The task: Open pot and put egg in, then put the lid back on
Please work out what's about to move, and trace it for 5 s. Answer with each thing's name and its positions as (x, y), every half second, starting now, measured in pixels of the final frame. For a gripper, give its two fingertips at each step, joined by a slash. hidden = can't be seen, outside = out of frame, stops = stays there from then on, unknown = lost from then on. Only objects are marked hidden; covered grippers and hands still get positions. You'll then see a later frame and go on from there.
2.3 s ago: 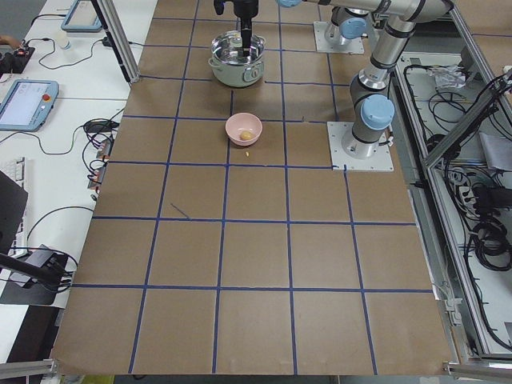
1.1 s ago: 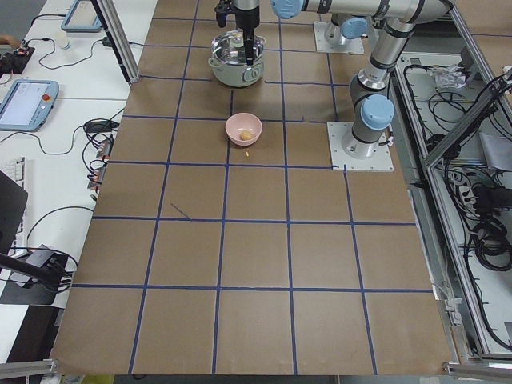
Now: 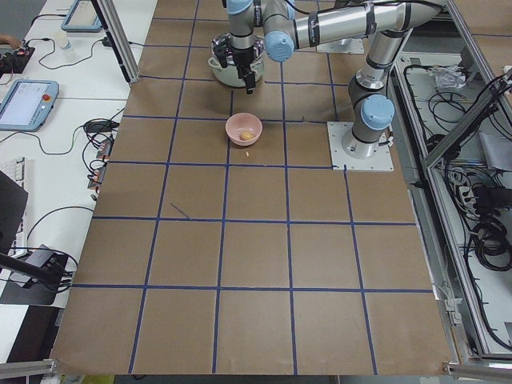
glass pot lid: (238, 46) (238, 46) (238, 46) (238, 44) (238, 32) (238, 19) (241, 9) (245, 2) stops
robot's left gripper: (250, 94)/(242, 79) (252, 100)/(245, 86) (253, 109)/(249, 94) (253, 113)/(254, 97) (250, 115)/(256, 99) (242, 119)/(254, 106) (241, 124)/(256, 112) (238, 129)/(254, 119) (237, 130)/(253, 121) stops
robot's right gripper: (245, 41)/(245, 31) (242, 44)/(242, 34) (240, 45)/(239, 36) (239, 45)/(238, 39) (238, 39)/(237, 33) (238, 21)/(237, 15) (242, 2)/outside outside stops

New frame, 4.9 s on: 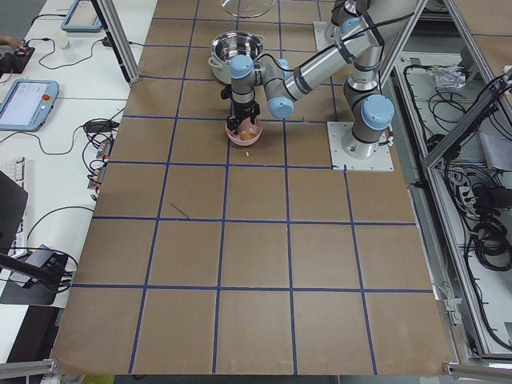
robot's left gripper: (237, 133)/(253, 124) (237, 135)/(253, 125) (237, 135)/(253, 125) (238, 135)/(253, 125) (238, 136)/(253, 125) (240, 138)/(255, 128) (240, 139)/(253, 129) (241, 139)/(249, 133) (242, 139)/(249, 134) (241, 138)/(248, 133) (239, 135)/(246, 130)

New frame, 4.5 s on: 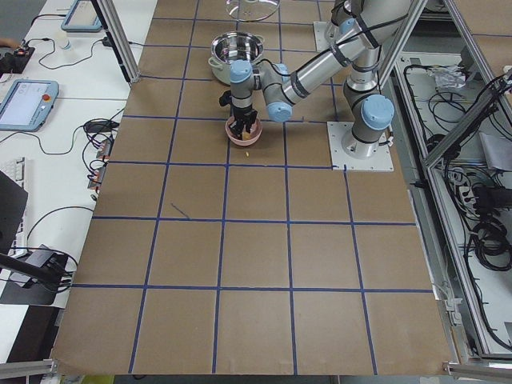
brown egg: (246, 135) (245, 130) (244, 121) (242, 100) (240, 80) (238, 61) (237, 52) (237, 52) (237, 56) (238, 58) hidden
robot's left gripper: (241, 138)/(248, 133) (239, 135)/(246, 130) (241, 128)/(247, 122) (237, 110)/(243, 104) (233, 82)/(237, 75) (233, 61)/(235, 54) (232, 52)/(233, 45) (233, 57)/(234, 50) (234, 61)/(234, 54) (234, 62)/(234, 55) (232, 59)/(233, 50)

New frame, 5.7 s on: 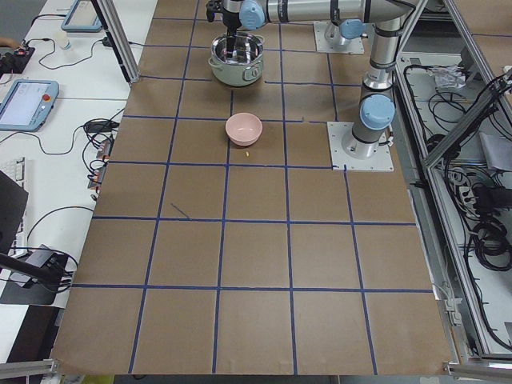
robot's left gripper: (230, 58)/(231, 44) (243, 58)/(245, 43) (251, 56)/(252, 41) (249, 61)/(249, 45) stops
robot's right gripper: (249, 9)/(247, 4) (241, 31)/(240, 27) (238, 40)/(237, 35) stops

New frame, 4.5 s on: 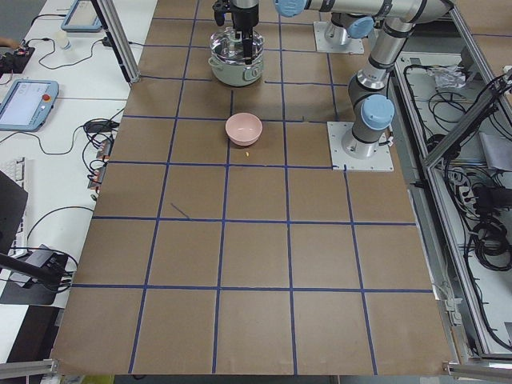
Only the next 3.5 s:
robot's right gripper: (239, 39)/(237, 34) (238, 40)/(235, 34) (236, 38)/(234, 31) (230, 19)/(228, 11) outside outside outside outside

